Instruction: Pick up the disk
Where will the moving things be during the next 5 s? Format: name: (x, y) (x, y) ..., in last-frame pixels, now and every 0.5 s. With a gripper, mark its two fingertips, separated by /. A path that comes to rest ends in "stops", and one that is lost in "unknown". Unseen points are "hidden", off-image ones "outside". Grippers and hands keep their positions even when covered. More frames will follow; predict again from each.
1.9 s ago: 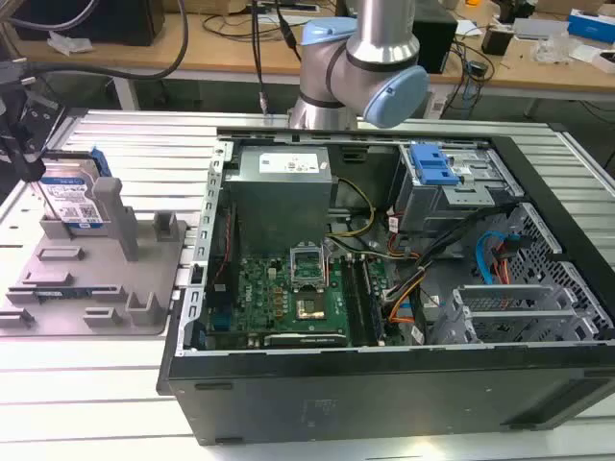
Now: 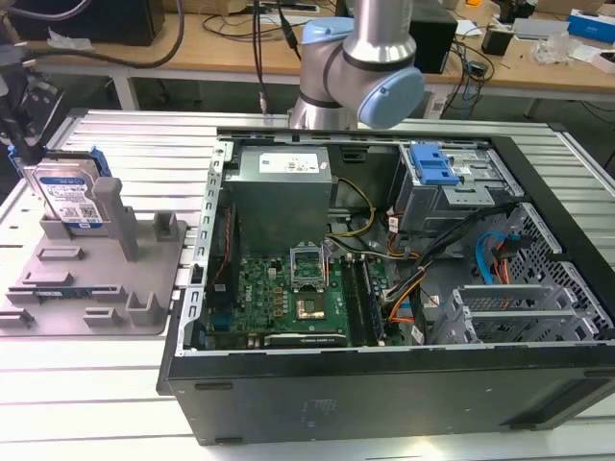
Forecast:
black two-finger gripper: (30, 162)/(38, 159) (31, 154)/(39, 151) stops

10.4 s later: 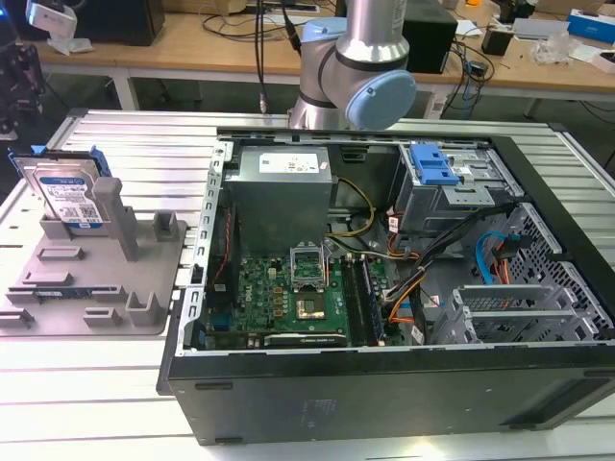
black two-finger gripper: (24, 154)/(35, 137) (25, 157)/(35, 140) (26, 160)/(36, 143) (27, 162)/(37, 145) (29, 167)/(39, 149) (30, 170)/(41, 153) (32, 172)/(42, 155) (33, 174)/(43, 157) stops

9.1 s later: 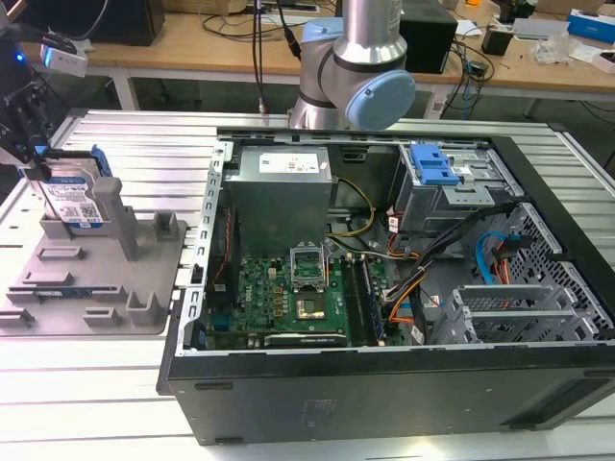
hard disk in blue caddy: (71, 191) (71, 192) (71, 192) (71, 193) (70, 191) (65, 178) (60, 166) (55, 153) (49, 138) (37, 112) (25, 87)
black two-finger gripper: (40, 180)/(45, 169) (40, 180)/(45, 170) (40, 181)/(45, 171) (40, 182)/(45, 171) (39, 180)/(44, 169) (31, 165)/(36, 154) (22, 150)/(28, 140) (14, 136)/(20, 125) (8, 124)/(13, 113) outside outside

